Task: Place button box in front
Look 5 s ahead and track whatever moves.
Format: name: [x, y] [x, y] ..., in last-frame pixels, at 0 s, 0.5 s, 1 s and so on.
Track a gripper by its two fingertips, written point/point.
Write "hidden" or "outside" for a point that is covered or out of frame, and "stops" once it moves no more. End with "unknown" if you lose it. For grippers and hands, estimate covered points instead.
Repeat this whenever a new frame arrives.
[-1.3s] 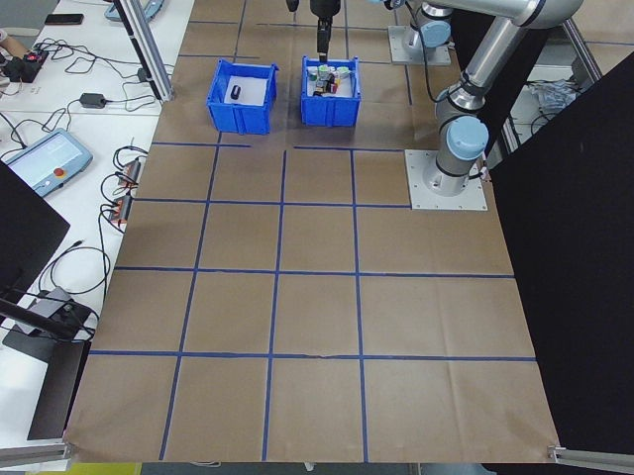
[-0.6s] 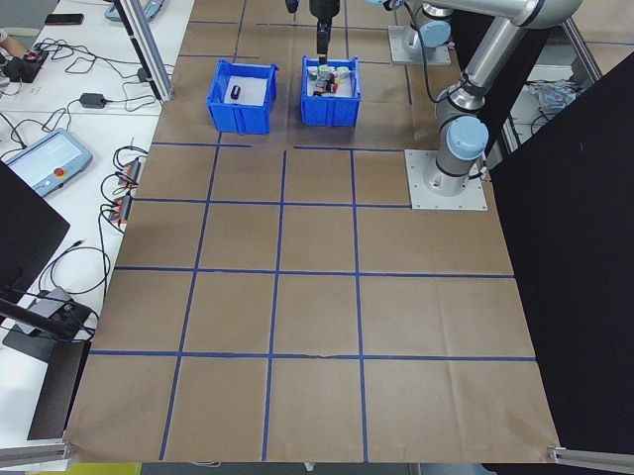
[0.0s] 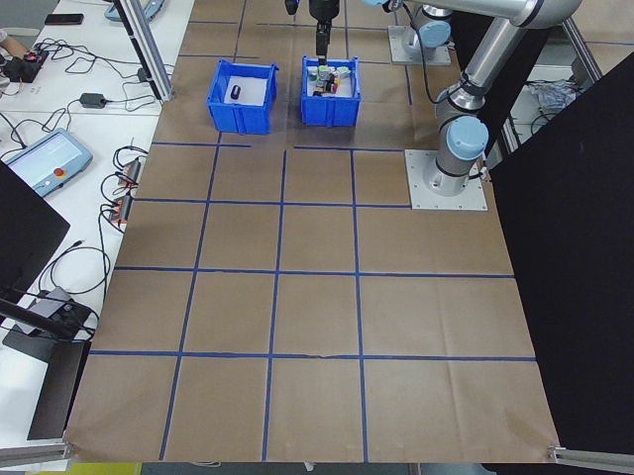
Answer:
blue bin with black part: [243, 97] [243, 97] [243, 97] [243, 97] [243, 97] [243, 97] [243, 97] [243, 97] [240, 87] [233, 61] [226, 34]
right gripper: [322, 64]/[322, 58] [323, 67]/[333, 65] [325, 70]/[344, 71] [327, 72]/[355, 77] [336, 72]/[364, 74] [342, 72]/[370, 73] [344, 75]/[367, 76] [345, 78]/[365, 78] [346, 81]/[362, 81] [347, 82]/[359, 82] [347, 83]/[356, 83]
left gripper: outside outside outside [247, 2]/[275, 8] [250, 32]/[277, 36] [253, 57]/[279, 60] [256, 71]/[278, 73] [259, 86]/[276, 87] [259, 85]/[273, 86] [255, 56]/[266, 57] [251, 28]/[259, 29]

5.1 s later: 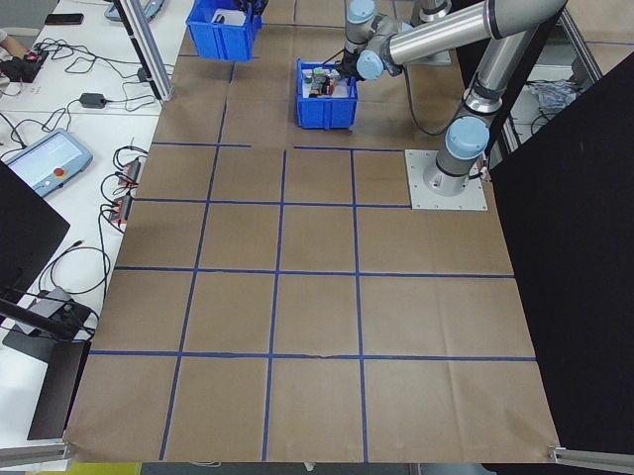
blue bin with buttons: [327, 95] [301, 91] [274, 88] [249, 84] [236, 86] [224, 87] stops
blue bin with black part: [224, 27] hidden hidden hidden hidden [304, 2] [307, 9] [309, 17] [312, 25] [318, 42] [324, 59]
right gripper: [348, 83]/[356, 83] [322, 79]/[330, 80] [297, 76]/[305, 77] [273, 72]/[280, 74] [259, 73]/[266, 74] [245, 73]/[253, 74] [248, 62]/[260, 69] [252, 50]/[267, 64] [256, 40]/[274, 60] [267, 49]/[275, 62] [277, 57]/[277, 64]
left gripper: [250, 20]/[257, 21] outside outside outside outside outside outside outside [333, 13]/[340, 13] [340, 31]/[347, 31] [346, 49]/[353, 49]

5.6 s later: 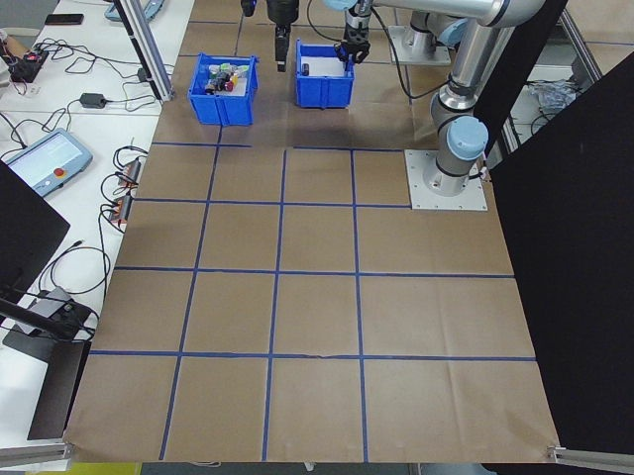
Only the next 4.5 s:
right gripper: [281, 64]/[281, 71] [284, 65]/[284, 72] [287, 66]/[287, 73] [289, 66]/[289, 73] [290, 67]/[290, 74] [292, 67]/[291, 74] [295, 68]/[294, 75] [302, 69]/[301, 76] [308, 69]/[307, 76] [310, 68]/[309, 75]
left gripper: [346, 69]/[353, 69] [345, 71]/[353, 71] [345, 72]/[353, 73] [344, 72]/[353, 73] [340, 54]/[356, 53] [336, 35]/[359, 33] [334, 25]/[361, 22] outside outside outside

